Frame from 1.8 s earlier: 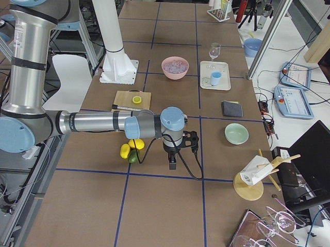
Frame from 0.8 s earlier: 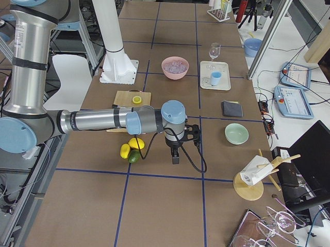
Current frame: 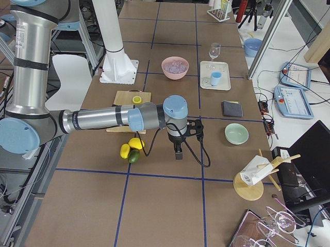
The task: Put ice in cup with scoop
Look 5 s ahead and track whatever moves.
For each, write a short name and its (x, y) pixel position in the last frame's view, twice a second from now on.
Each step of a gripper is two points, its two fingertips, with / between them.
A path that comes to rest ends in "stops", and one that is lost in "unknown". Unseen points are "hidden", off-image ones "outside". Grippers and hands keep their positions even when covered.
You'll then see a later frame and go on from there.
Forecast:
robot's left gripper: outside outside (203, 2)/(196, 5) (201, 20)/(191, 22) (192, 40)/(181, 40) (187, 53)/(176, 53) (186, 58)/(175, 59) stops
robot's right gripper: (178, 139)/(179, 156) (180, 135)/(182, 152) (180, 133)/(183, 150) (180, 129)/(184, 145) (182, 116)/(184, 130) (178, 105)/(180, 119) (172, 101)/(172, 114) (163, 103)/(161, 114) (157, 109)/(155, 118) (154, 113)/(153, 118) (156, 114)/(156, 117)

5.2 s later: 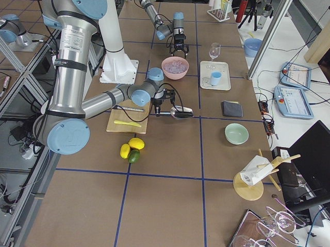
metal scoop: (179, 113) (181, 100) (179, 86) (174, 76) (168, 71) (167, 69) (166, 68) (167, 68) (168, 68) (170, 68) (172, 68)
robot's right gripper: (158, 113)/(158, 116) (161, 106)/(162, 108) (162, 91)/(163, 93) (157, 78)/(159, 79) (152, 72)/(154, 73) (153, 66)/(156, 67) (155, 65)/(157, 66) (156, 66)/(158, 67) (158, 68)/(160, 69) (159, 72)/(161, 72) (160, 76)/(162, 77)

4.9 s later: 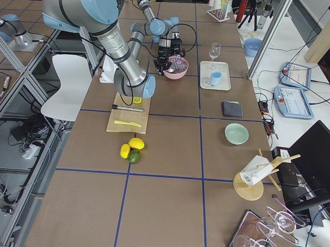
metal scoop: (172, 68) (173, 67) (174, 66) (175, 65) (181, 64) (190, 64) (200, 66) (209, 69) (210, 70) (208, 70) (206, 70)
robot's right gripper: (159, 76)/(162, 76) (160, 77)/(163, 77) (161, 77)/(163, 78) (162, 77)/(165, 77) (165, 73)/(168, 74) (172, 72)/(174, 74) (184, 74)/(185, 76) (192, 74)/(193, 76) (194, 75)/(195, 77) (191, 73)/(193, 74) (192, 72)/(194, 73)

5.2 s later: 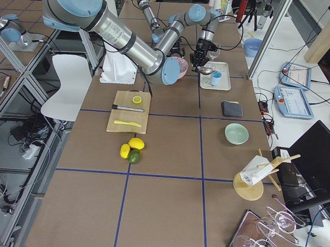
metal scoop: (206, 70) (207, 70) (209, 69) (208, 69) (208, 69) (204, 73) (195, 81) (187, 90) (184, 99) (180, 109) (177, 113)
robot's right gripper: (193, 72)/(195, 72) (196, 70)/(199, 71) (197, 70)/(200, 70) (197, 69)/(200, 70) (197, 68)/(200, 69) (191, 72)/(193, 74) (174, 82)/(175, 84) (164, 89)/(164, 91) (162, 101)/(162, 103) (157, 109)/(157, 111) (154, 113)/(154, 115)

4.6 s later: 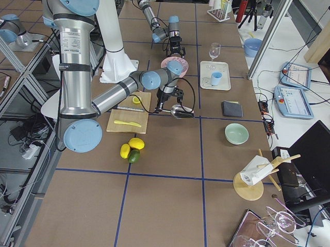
metal scoop: (179, 112) (176, 113) (173, 115) (172, 116) stops
robot's left gripper: (181, 62)/(171, 63) (182, 62)/(171, 63) (182, 62)/(171, 63) (182, 62)/(171, 63) (181, 62)/(171, 63) (182, 61)/(171, 62) (184, 60)/(173, 60) (189, 50)/(179, 50) (201, 35)/(191, 37) (209, 10)/(201, 14) outside
robot's right gripper: (157, 110)/(156, 113) (153, 113)/(153, 115) (151, 113)/(151, 115) (150, 115)/(150, 117) (152, 114)/(151, 119) (161, 108)/(160, 118) (175, 114)/(176, 125) (180, 137)/(184, 151) (174, 160)/(178, 178) stops

